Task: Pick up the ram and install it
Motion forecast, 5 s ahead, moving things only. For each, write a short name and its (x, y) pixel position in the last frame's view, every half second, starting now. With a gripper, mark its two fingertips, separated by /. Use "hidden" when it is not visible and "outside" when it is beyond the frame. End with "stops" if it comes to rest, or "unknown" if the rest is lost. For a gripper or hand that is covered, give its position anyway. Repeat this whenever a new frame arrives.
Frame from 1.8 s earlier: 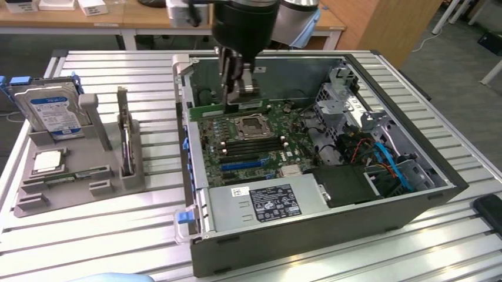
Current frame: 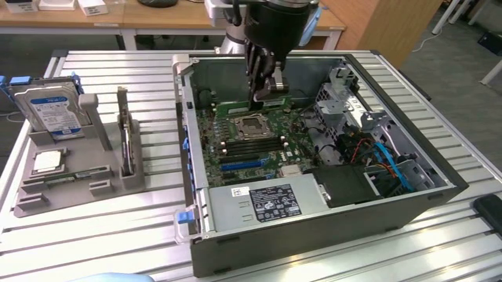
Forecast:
green RAM stick: (253, 107) (255, 105) (256, 104) (256, 103) (257, 101) (257, 97) (258, 94) (258, 91) (258, 87) stops
gripper: (253, 106)/(254, 107) (255, 105)/(255, 106) (256, 104)/(256, 105) (257, 103)/(257, 104) (257, 100)/(258, 101) (257, 96)/(257, 98) (257, 93)/(257, 94) (257, 90)/(257, 91) (257, 86)/(257, 87) (257, 83)/(258, 84) (257, 82)/(258, 83)

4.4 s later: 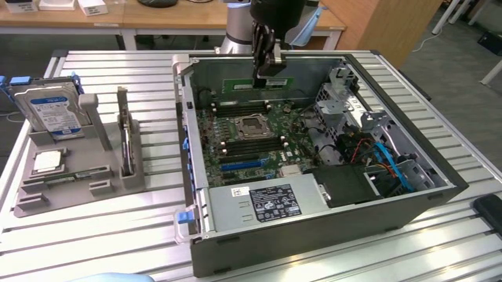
green RAM stick: (258, 85) (259, 84) (259, 83) (259, 84) (259, 85) (258, 88) (257, 92) (256, 95) (256, 99) (254, 102) (253, 105)
gripper: (257, 84)/(257, 85) (257, 82)/(258, 83) (257, 82)/(258, 83) (257, 82)/(258, 83) (257, 83)/(258, 84) (258, 86)/(258, 87) (258, 90)/(258, 91) (257, 94)/(258, 95) (257, 97)/(257, 98) (256, 101)/(257, 102) (256, 104)/(256, 106)

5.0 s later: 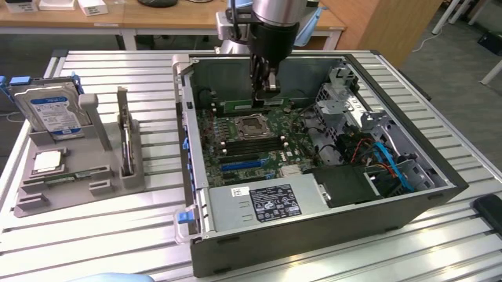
green RAM stick: (253, 105) (253, 108) (253, 110) (253, 111) (253, 112) (253, 113) (254, 116) (254, 118) (255, 121) stops
gripper: (256, 104)/(256, 106) (255, 108)/(255, 109) (255, 110)/(255, 111) (255, 110)/(255, 112) (255, 111)/(255, 112) (255, 113)/(255, 114) (255, 115)/(255, 116) (255, 117)/(255, 118) (255, 120)/(256, 121) stops

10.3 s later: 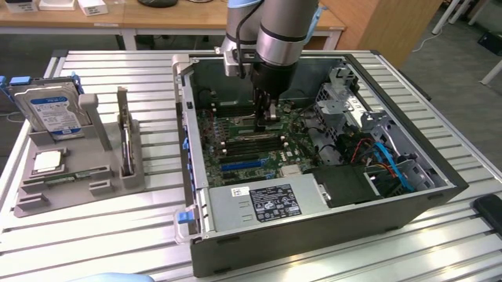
green RAM stick: (256, 130) (256, 131) (256, 132) (255, 134) (255, 136) (255, 137) stops
gripper: (258, 129)/(258, 130) (258, 129)/(258, 130) (257, 130)/(258, 131) (257, 132)/(258, 133) (257, 134)/(258, 135) (257, 135)/(258, 136) (257, 136)/(258, 137) stops

